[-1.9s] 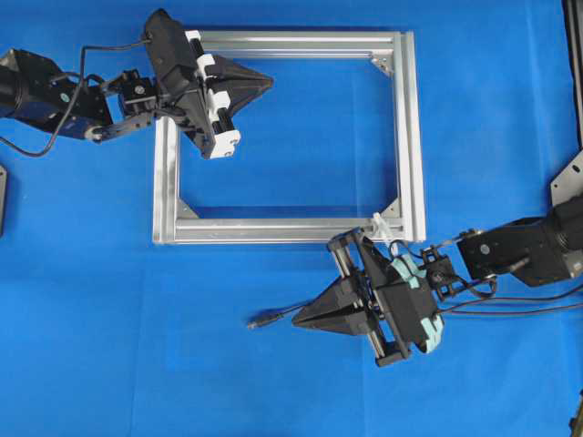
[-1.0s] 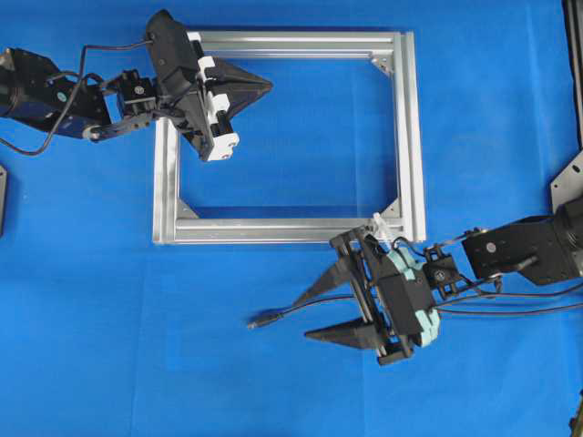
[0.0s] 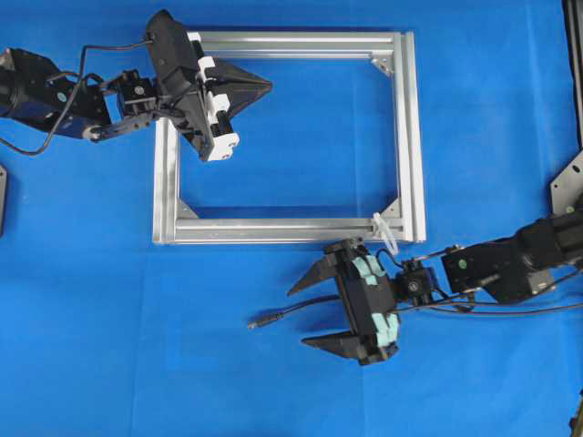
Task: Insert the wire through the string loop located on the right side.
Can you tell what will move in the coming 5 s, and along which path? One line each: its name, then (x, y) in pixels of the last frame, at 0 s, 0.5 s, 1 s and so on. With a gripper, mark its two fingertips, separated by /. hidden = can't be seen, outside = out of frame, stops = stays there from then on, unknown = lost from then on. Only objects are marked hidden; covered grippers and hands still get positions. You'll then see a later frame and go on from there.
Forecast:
black wire with plug: (414, 306) (414, 306) (414, 311) (414, 311) (415, 311) (415, 311) (415, 311) (435, 303) (474, 280) (500, 257) (498, 227)
robot's right gripper: (303, 349)/(288, 290) (299, 340)/(289, 292) (294, 318)/(293, 316) (294, 319)/(294, 317) (298, 319)/(298, 317) (298, 319)/(298, 317) (298, 319)/(298, 318) (325, 315)/(325, 314) (430, 283)/(429, 282) (476, 267)/(475, 266) (466, 230)/(465, 229)

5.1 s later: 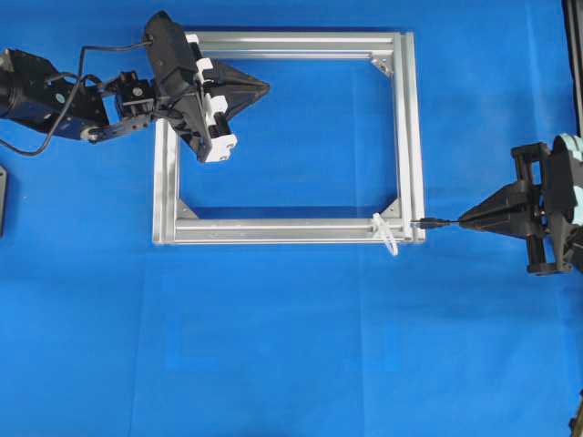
black wire with plug: (496, 219) (496, 219) (496, 220) (496, 220) (496, 220) (485, 225) (468, 236) (455, 244) stops
robot's left gripper: (266, 87)/(267, 90) (266, 87)/(267, 90) (266, 87)/(267, 90) (266, 87)/(267, 90) (266, 87)/(267, 90) (266, 87)/(267, 90) (266, 87)/(267, 90) (266, 88)/(268, 91) (276, 159)/(277, 162) (271, 244)/(271, 248) (304, 234)/(303, 238)
robot's right gripper: (464, 224)/(464, 222) (464, 223)/(464, 222) (464, 224)/(464, 222) (464, 224)/(464, 222) (464, 223)/(464, 222) (445, 221)/(445, 220) (389, 235)/(389, 234) (375, 237)/(375, 236) stops

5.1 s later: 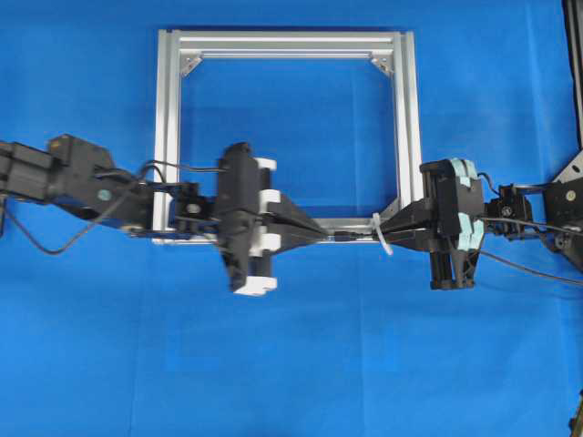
black wire with plug: (455, 244) (455, 244) (455, 244) (455, 244) (455, 244) (455, 244) (455, 244) (455, 245) (451, 247) (445, 249) (438, 251)
robot's left gripper: (323, 235)/(323, 239) (364, 230)/(364, 234) (362, 220)/(363, 247) (361, 205)/(363, 265) (352, 212)/(355, 269) (352, 213)/(355, 269) (352, 213)/(355, 269) (353, 239)/(353, 248) (353, 239)/(353, 247) (352, 240)/(352, 249) (338, 240)/(338, 248)
robot's right gripper: (375, 237)/(375, 236) (375, 237)/(375, 236) (375, 237)/(375, 236) (375, 238)/(375, 236) (375, 237)/(375, 236) (375, 237)/(375, 236) (375, 238)/(375, 236) (375, 239)/(375, 237) (382, 238)/(382, 235) (394, 261)/(394, 203) (393, 261)/(394, 203)

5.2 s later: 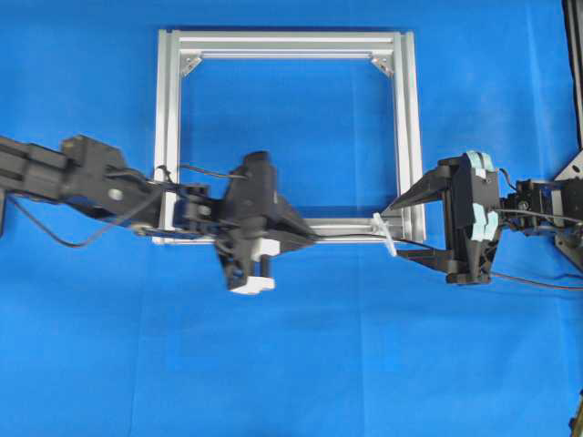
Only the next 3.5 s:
black wire with plug: (436, 251) (390, 244) (368, 240) (355, 236) stops
robot's left gripper: (316, 236)/(317, 245) (222, 225)/(222, 234) (154, 216)/(154, 225) (148, 216)/(148, 225) (140, 193)/(136, 249) (153, 189)/(148, 247) (159, 179)/(154, 240) (159, 179)/(154, 240)
robot's right gripper: (394, 261)/(394, 203) (394, 261)/(394, 203) (394, 261)/(394, 203) (393, 261)/(394, 203) (393, 261)/(393, 202) (400, 260)/(398, 199) (422, 257)/(415, 191) (421, 257)/(415, 192)

